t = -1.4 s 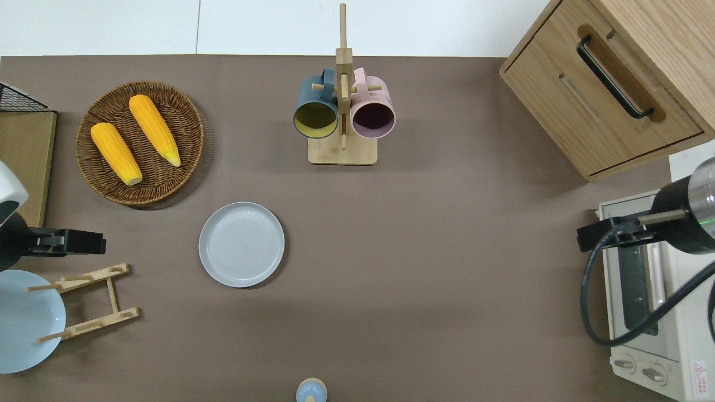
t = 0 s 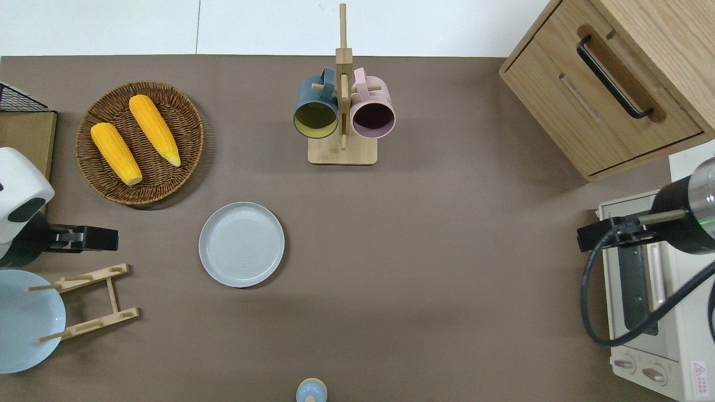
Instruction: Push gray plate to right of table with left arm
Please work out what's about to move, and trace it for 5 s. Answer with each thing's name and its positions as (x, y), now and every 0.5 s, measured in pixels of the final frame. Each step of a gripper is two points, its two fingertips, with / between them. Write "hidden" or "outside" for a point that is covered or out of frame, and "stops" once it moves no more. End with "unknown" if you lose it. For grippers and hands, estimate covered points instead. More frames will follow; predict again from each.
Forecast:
robot's left gripper: (114, 244)/(53, 244) (141, 239)/(85, 239) (172, 240)/(123, 240) (187, 243)/(141, 243) (207, 245)/(165, 246) (221, 247)/(182, 248) (222, 247)/(183, 248) (223, 247)/(186, 249) (214, 248)/(198, 248) (206, 246)/(204, 247) (214, 247)/(213, 247)

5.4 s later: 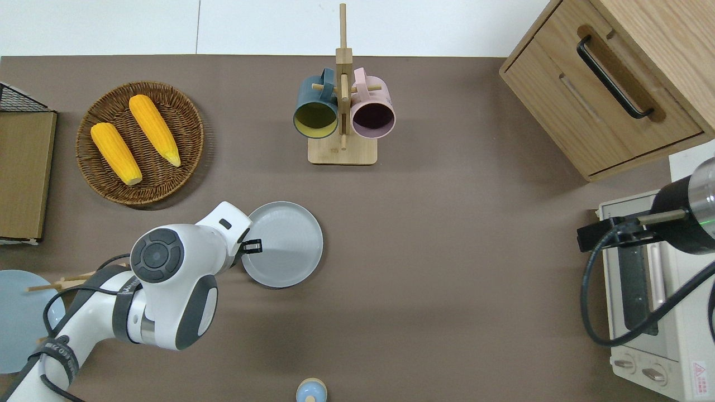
gray plate: (281, 243) (314, 248) (348, 255) (383, 261) (414, 264) (437, 264) (448, 264) stops
robot's left gripper: (243, 250)/(242, 250) (277, 255)/(277, 255) (309, 264)/(308, 264) (344, 272)/(343, 273) (377, 275)/(376, 276) (399, 275)/(399, 275) (411, 276)/(411, 276) (427, 273)/(405, 280) (429, 273)/(393, 285) (410, 264)/(371, 274) (353, 250)/(310, 257)

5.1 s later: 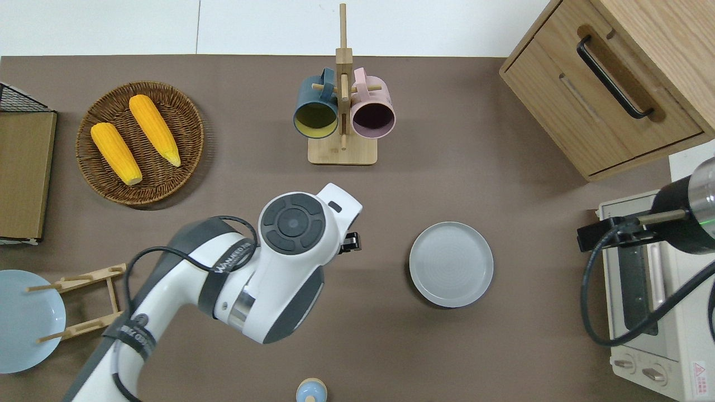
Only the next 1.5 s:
robot's left gripper: (342, 248)/(298, 255) (259, 246)/(210, 249) (164, 243)/(112, 242) (114, 235)/(58, 234)

